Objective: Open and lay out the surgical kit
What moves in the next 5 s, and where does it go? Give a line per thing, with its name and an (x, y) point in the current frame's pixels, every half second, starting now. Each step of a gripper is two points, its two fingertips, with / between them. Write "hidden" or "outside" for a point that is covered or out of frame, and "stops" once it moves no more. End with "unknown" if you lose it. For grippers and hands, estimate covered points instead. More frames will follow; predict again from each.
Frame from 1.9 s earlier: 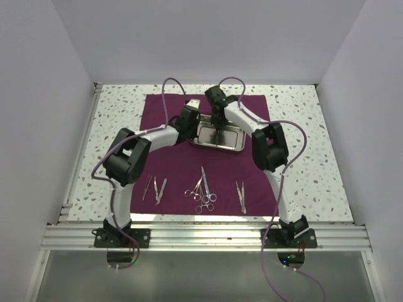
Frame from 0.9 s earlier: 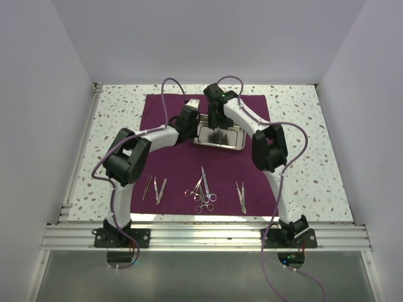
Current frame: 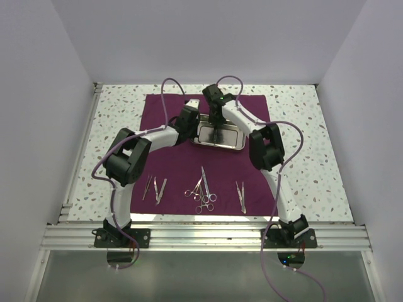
stainless steel tray: (218, 132) (218, 132) (218, 132) (217, 132) (217, 132) (215, 119) (225, 99) (230, 91) (213, 94) (204, 104) (202, 121)
slim steel scalpel handle: (215, 136) (215, 136) (214, 135) hidden hidden hidden hidden hidden hidden (270, 174) (270, 174)
robot's left gripper: (193, 132)/(193, 132) (193, 132)/(193, 132) (193, 132)/(193, 132) (193, 131)/(193, 131) (191, 131)/(191, 131) (188, 131)/(188, 131) (190, 83)/(190, 83) (213, 83)/(213, 83) (177, 83)/(177, 83) (176, 99)/(176, 99) (175, 117)/(181, 117)
robot's right gripper: (217, 126)/(217, 126) (218, 122)/(218, 122) (212, 117)/(224, 117) (210, 144)/(223, 143) (215, 146)/(216, 146) (213, 142)/(215, 142) (246, 101)/(261, 103) (260, 103)/(274, 106) (255, 124)/(273, 127) (256, 164)/(274, 168) (268, 173)/(278, 178)

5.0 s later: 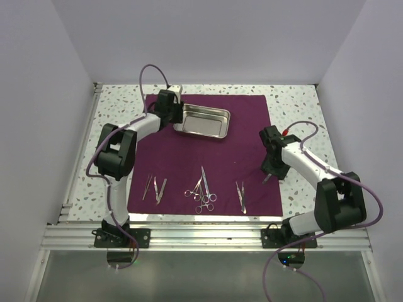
slim steel scalpel handle: (270, 174) (270, 174) (268, 172) (269, 171) (270, 174) (270, 176) (269, 175) (273, 177) hidden hidden (246, 198)
robot's left gripper: (175, 117)/(181, 117) (170, 118)/(180, 118) (170, 119)/(179, 119) (171, 118)/(178, 118) (171, 118)/(178, 119) (171, 121)/(176, 121) (169, 123)/(174, 123) (169, 123)/(174, 123) (170, 123)/(174, 123) (170, 124)/(175, 124) (167, 125)/(177, 125)
robot's right gripper: (268, 173)/(278, 178) (266, 170)/(273, 174) (268, 170)/(268, 170) (271, 170)/(271, 170) (273, 174)/(274, 175) (269, 173)/(277, 178) (269, 172)/(271, 173) (275, 175)/(275, 175) (270, 175)/(270, 175) (246, 183)/(246, 183) (243, 191)/(256, 191)

